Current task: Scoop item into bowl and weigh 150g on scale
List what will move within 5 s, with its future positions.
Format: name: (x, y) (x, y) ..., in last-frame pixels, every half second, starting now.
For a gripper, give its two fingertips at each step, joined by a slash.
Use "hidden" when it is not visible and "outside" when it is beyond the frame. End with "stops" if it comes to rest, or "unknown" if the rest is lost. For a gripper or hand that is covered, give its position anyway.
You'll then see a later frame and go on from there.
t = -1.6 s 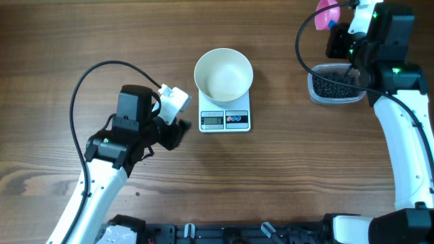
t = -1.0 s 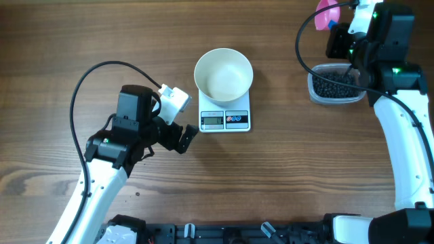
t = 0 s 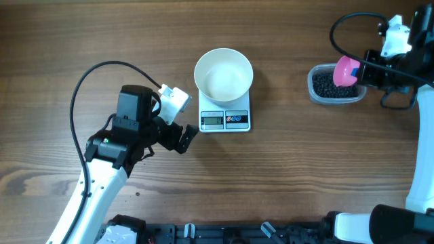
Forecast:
pink scoop with blue handle: (348, 71) (348, 76) (349, 81) (346, 81) (343, 80) (350, 81) (348, 72) (310, 56) (271, 52) (241, 57) (226, 64)
robot's right gripper: (359, 72)/(360, 73) (364, 79)/(365, 79) (358, 80)/(359, 80) (343, 83)/(344, 83) (347, 85)/(348, 85) (359, 86)/(360, 87) (367, 83)/(368, 84) (330, 65)/(330, 66) (268, 54)/(269, 54) (246, 71)/(247, 71) (237, 72)/(238, 71)

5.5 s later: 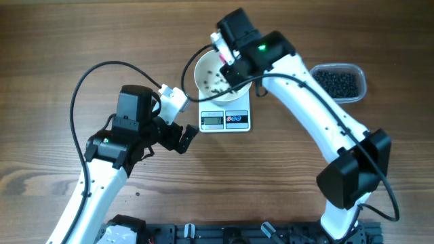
pink scoop with blue handle: (227, 63) hidden (264, 43) (329, 65) (339, 78) (332, 80) (329, 80) (335, 81) (343, 76) (327, 58) (286, 59)
robot's right gripper: (238, 71)/(239, 70) (238, 71)/(239, 70) (258, 58)/(259, 57) (349, 71)/(350, 71) (343, 91)/(344, 91) (328, 92)/(329, 92) (324, 94)/(325, 94) (336, 95)/(337, 95) (347, 92)/(347, 93) (326, 70)/(327, 70) (265, 68)/(266, 68)

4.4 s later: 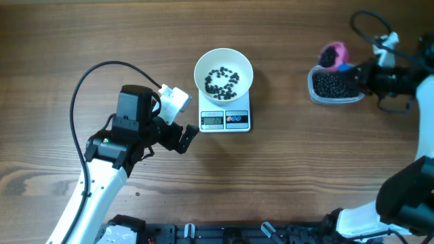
pink scoop with blue handle: (336, 58) (294, 59) (253, 60) (235, 59) (236, 55) (242, 49) (248, 42) (327, 56) hidden hidden hidden
robot's right gripper: (337, 75)/(338, 75) (274, 66)/(275, 66) (253, 74)/(254, 74) (248, 80)/(249, 79) (249, 75)/(250, 74) (248, 68)/(249, 68) (261, 63)/(262, 62) (337, 80)/(338, 80) (349, 97)/(350, 97) (341, 97)/(342, 97) (325, 97)/(326, 97)

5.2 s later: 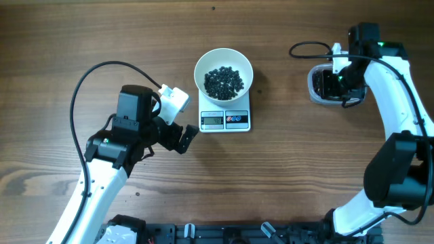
pink scoop with blue handle: hidden (334, 81) (344, 75) (313, 56) (259, 49) (234, 60) (231, 64) hidden (250, 49) (302, 46) (342, 49)
robot's right gripper: (324, 96)/(325, 97) (335, 95)/(336, 95) (353, 91)/(354, 92) (320, 73)/(321, 73) (267, 65)/(267, 65) (246, 78)/(246, 78) (248, 78)/(249, 77) (248, 74)/(249, 73) (250, 70)/(251, 70) (315, 56)/(316, 55) (347, 85)/(348, 85)

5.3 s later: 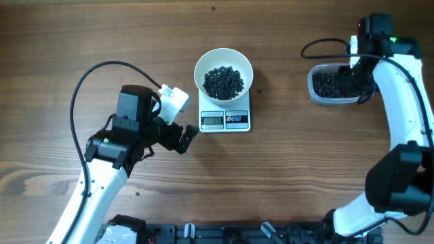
pink scoop with blue handle: hidden hidden hidden (337, 83) (343, 81) (331, 73) (288, 58) (249, 59) (232, 53) hidden (234, 51)
robot's right gripper: (354, 91)/(355, 91) (348, 98)/(349, 98) (335, 101)/(336, 101) (338, 100)/(339, 100) (352, 98)/(352, 98) (345, 90)/(345, 91) (299, 73)/(299, 74) (252, 77)/(253, 77) (243, 73)/(244, 72) (247, 71)/(248, 70) (248, 67)/(248, 66)

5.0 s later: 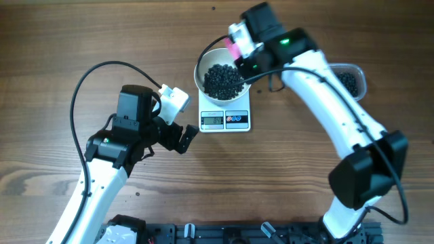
pink scoop with blue handle: (234, 51) (319, 24) (348, 64) (337, 83) (331, 82) (334, 81) (341, 81) (335, 73) (309, 62) (262, 55) (237, 59)
robot's right gripper: (248, 67)/(248, 66) (325, 51)/(326, 51) (348, 85)/(350, 85) (340, 98)/(341, 98) (330, 96)/(331, 96) (331, 100)/(332, 100) (345, 98)/(346, 98) (345, 93)/(346, 93) (316, 82)/(317, 83) (271, 69)/(272, 69) (249, 80)/(250, 80)

